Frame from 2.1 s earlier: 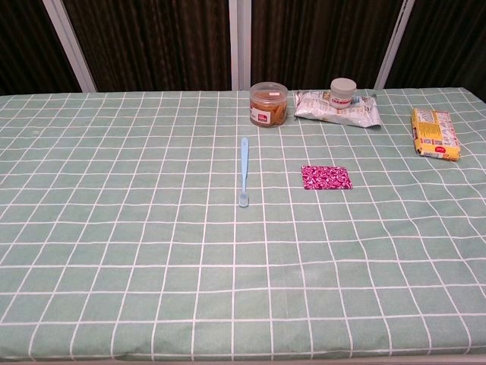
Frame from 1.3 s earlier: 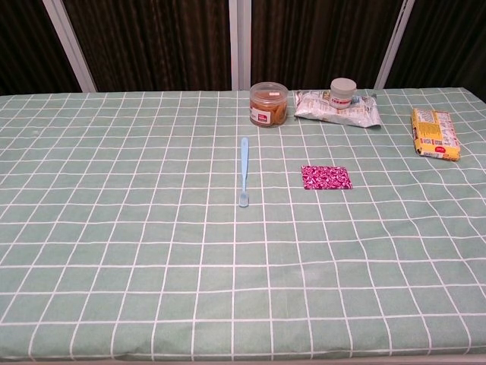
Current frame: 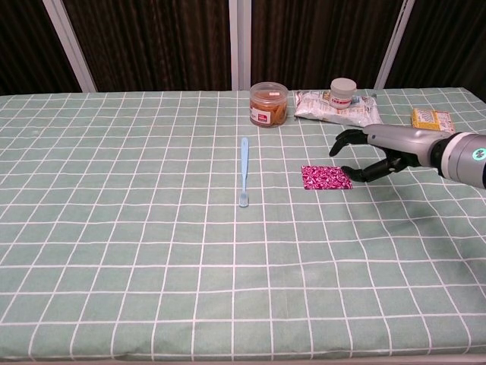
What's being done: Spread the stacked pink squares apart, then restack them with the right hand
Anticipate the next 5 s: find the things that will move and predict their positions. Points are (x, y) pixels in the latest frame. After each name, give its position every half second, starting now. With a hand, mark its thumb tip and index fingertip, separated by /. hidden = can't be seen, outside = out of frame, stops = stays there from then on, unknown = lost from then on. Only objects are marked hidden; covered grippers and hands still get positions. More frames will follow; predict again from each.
pink patterned square: (327, 177) (327, 177) (327, 186) (340, 213) (342, 220) stops
pink patterned square: (327, 177) (327, 177) (328, 183) (329, 185) (329, 185) (329, 185) (334, 185) (360, 188) (369, 191) (414, 197) (415, 197)
pink patterned square: (327, 177) (327, 177) (326, 179) (326, 179) (326, 179) (326, 179) (330, 179) (350, 180) stops
right robot hand: (342, 168)/(331, 155) (333, 177)/(325, 166) (333, 190)/(323, 177) (350, 217)/(335, 202) (343, 192)/(331, 178) (308, 195)/(299, 181) (320, 202)/(311, 188) (349, 200)/(337, 186) (366, 205)/(355, 191) (412, 211)/(398, 196) (386, 188)/(373, 161)

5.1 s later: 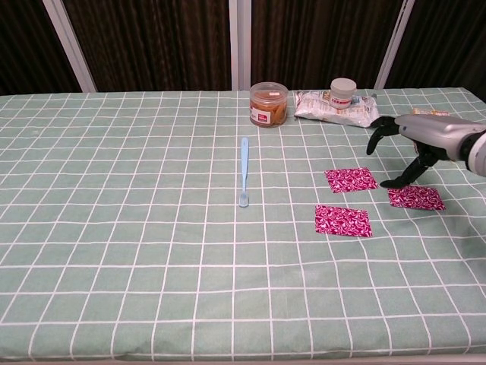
pink patterned square: (351, 180) (351, 180) (352, 180) (357, 181) (361, 191) (349, 209) (343, 214) (342, 217) (343, 220) stops
right robot hand: (381, 184)/(368, 154) (367, 190)/(353, 163) (360, 192)/(349, 167) (364, 193)/(354, 168) (368, 205)/(358, 177) (355, 223)/(349, 195) (346, 228)/(342, 201) (344, 230)/(341, 204) (347, 233)/(343, 204) (372, 220)/(368, 189) (408, 205)/(406, 175)

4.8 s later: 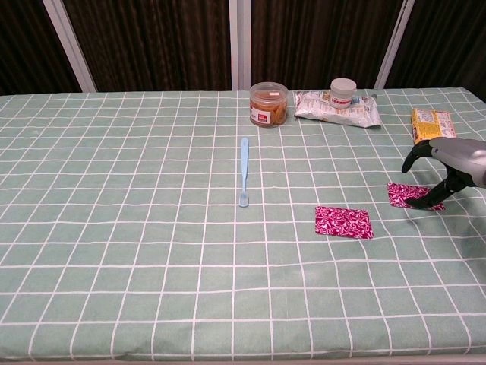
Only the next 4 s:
pink patterned square: (415, 197) (415, 197) (415, 197) (418, 198) (409, 187) (345, 203) (340, 217) (342, 218) (342, 223)
right robot hand: (406, 202)/(404, 171) (410, 211)/(409, 182) (409, 211)/(410, 185) (412, 209)/(414, 186) (404, 198)/(406, 174) (345, 214)/(343, 189) (339, 227)/(338, 202) (340, 230)/(340, 204) (342, 232)/(339, 205)

